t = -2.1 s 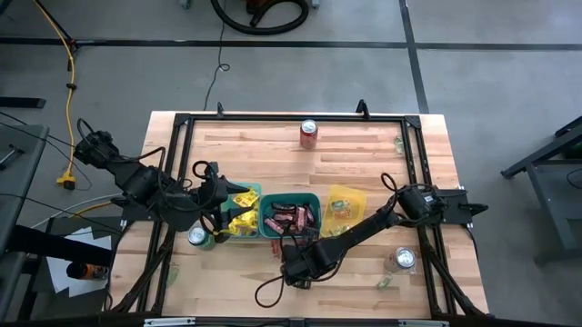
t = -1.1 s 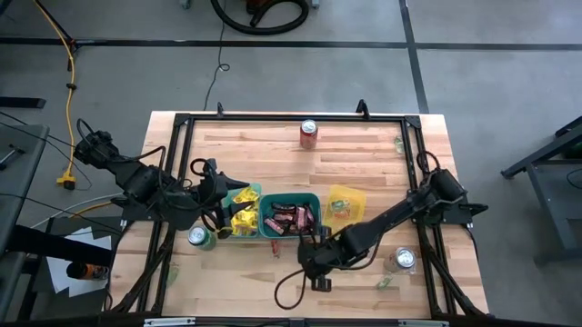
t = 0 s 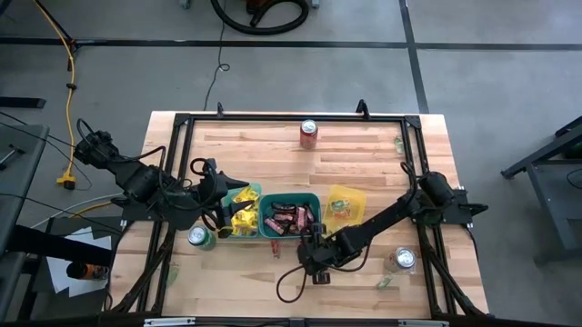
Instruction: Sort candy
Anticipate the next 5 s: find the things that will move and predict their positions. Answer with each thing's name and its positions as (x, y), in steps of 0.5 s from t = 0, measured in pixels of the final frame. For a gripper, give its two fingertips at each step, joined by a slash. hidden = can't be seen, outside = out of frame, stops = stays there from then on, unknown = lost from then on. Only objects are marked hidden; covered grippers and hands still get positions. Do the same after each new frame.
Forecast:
robot's right gripper: (307, 261)/(306, 251) (305, 253)/(305, 252) (305, 266)/(305, 257) (306, 264)/(306, 254) (326, 230)/(326, 229) (353, 207)/(353, 207) (346, 206)/(353, 200) (341, 241)/(345, 229) (377, 303)/(385, 296) (390, 302)/(407, 297) (379, 296)/(396, 292)

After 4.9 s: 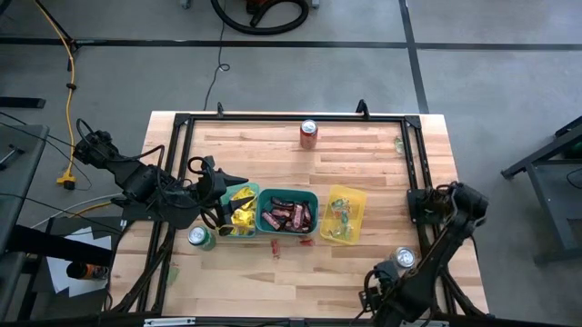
robot's left gripper: (249, 181)/(254, 196) (249, 181)/(254, 196) (249, 181)/(254, 196) (248, 179)/(253, 195) (248, 180)/(253, 195) (250, 180)/(255, 195) (249, 176)/(254, 190) (248, 178)/(253, 193) (250, 164)/(255, 179) (273, 142)/(277, 153) (269, 120)/(274, 129)
robot's right gripper: (379, 297)/(396, 293) (378, 289)/(394, 286) (378, 288)/(389, 286) (373, 303)/(373, 303) (343, 241)/(343, 241) (343, 223)/(343, 223) (349, 216)/(350, 213) (347, 201)/(356, 193) (366, 149)/(378, 149) (383, 127)/(394, 127) (388, 136)/(399, 136)

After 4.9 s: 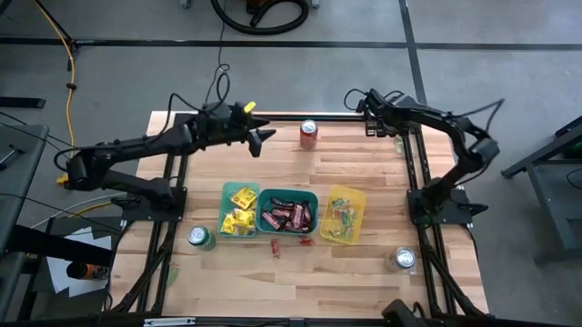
green wrapped candy: (398, 144) (398, 144) (398, 144) (398, 144) (398, 142) (397, 140) (387, 144) (375, 148) (369, 150) stops
robot's left gripper: (270, 122)/(275, 131) (259, 120)/(263, 129) (251, 112)/(255, 120) stops
robot's right gripper: (387, 133)/(398, 133) (392, 143)/(402, 144) (395, 152)/(405, 154) (373, 147)/(383, 148) (387, 125)/(395, 127) (393, 133)/(399, 134) (397, 140)/(397, 140) (367, 146)/(367, 146) (357, 147)/(357, 147) (359, 144)/(369, 146) (364, 150)/(373, 152)

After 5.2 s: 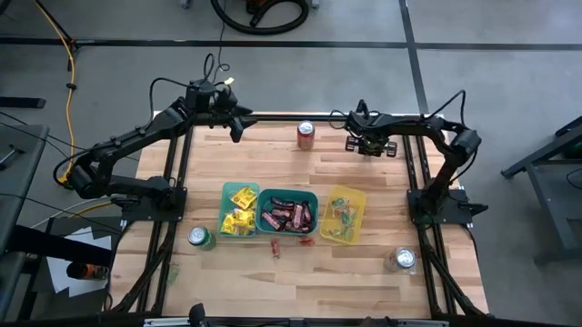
green wrapped candy: (367, 154) hidden hidden (346, 197) hidden (346, 209) (346, 209) (346, 209) (346, 209) hidden hidden
green wrapped candy: (173, 273) (173, 273) (173, 273) (173, 273) (173, 273) hidden hidden hidden hidden hidden (265, 223)
robot's left gripper: (252, 112)/(256, 120) (264, 128)/(264, 135) (284, 163)/(287, 171) (282, 184)/(285, 192) (262, 182)/(262, 192) (224, 258)/(220, 269) (178, 272)/(175, 285) (177, 269)/(176, 280) (171, 265)/(171, 276) (170, 287)/(170, 288) (225, 250)/(225, 251)
robot's right gripper: (366, 154)/(370, 155) (365, 158)/(365, 158) (360, 193)/(360, 193) (352, 204)/(353, 202) (341, 217)/(348, 207) (313, 207)/(318, 198) (319, 203)/(326, 194) (321, 205)/(328, 195) (321, 204)/(328, 196) (321, 204)/(328, 196) (321, 217)/(325, 208)

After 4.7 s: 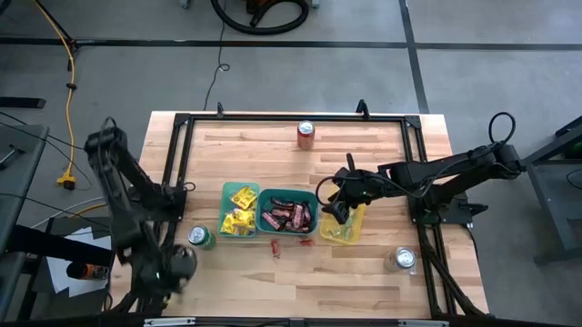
green wrapped candy: hidden (265, 223) (317, 218) (338, 216) (339, 216) (339, 216) hidden hidden (339, 216) stops
robot's left gripper: (178, 293)/(178, 293) (258, 225)/(258, 225) (322, 211)/(322, 211) (339, 211)/(340, 220) (302, 204)/(304, 215) (264, 184)/(266, 194) (259, 164)/(262, 173) (259, 157)/(263, 166) stops
robot's right gripper: (322, 209)/(328, 200) (319, 216)/(321, 207) (319, 195)/(319, 185) (318, 191)/(319, 181) (321, 187)/(321, 175) (318, 188)/(318, 178) (309, 236)/(310, 224) (310, 261)/(309, 244) (308, 261)/(308, 246) (306, 251)/(306, 239) (307, 261)/(307, 260)

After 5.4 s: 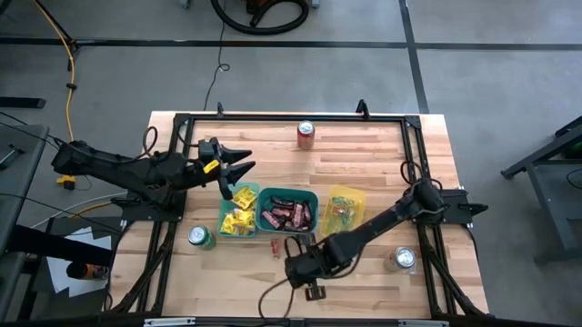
red wrapped candy: hidden hidden (305, 256) (305, 256) hidden hidden hidden hidden hidden (336, 220) (336, 220)
robot's left gripper: (252, 153)/(255, 162) (252, 153)/(255, 161) (255, 158)/(258, 164) (255, 157)/(257, 164) (254, 156)/(257, 165) (254, 155)/(257, 165) (253, 154)/(256, 164) (255, 158)/(258, 168) (263, 155)/(267, 164) (286, 208)/(283, 223) (285, 258)/(274, 267)
robot's right gripper: (300, 268)/(300, 268) (319, 243)/(319, 243) (323, 248)/(323, 248) (311, 271)/(306, 259) (302, 273)/(299, 258) (301, 264)/(301, 255) (315, 249)/(315, 248) (351, 217)/(351, 217) (342, 217)/(347, 208) (344, 214)/(348, 198) (350, 207)/(355, 192)

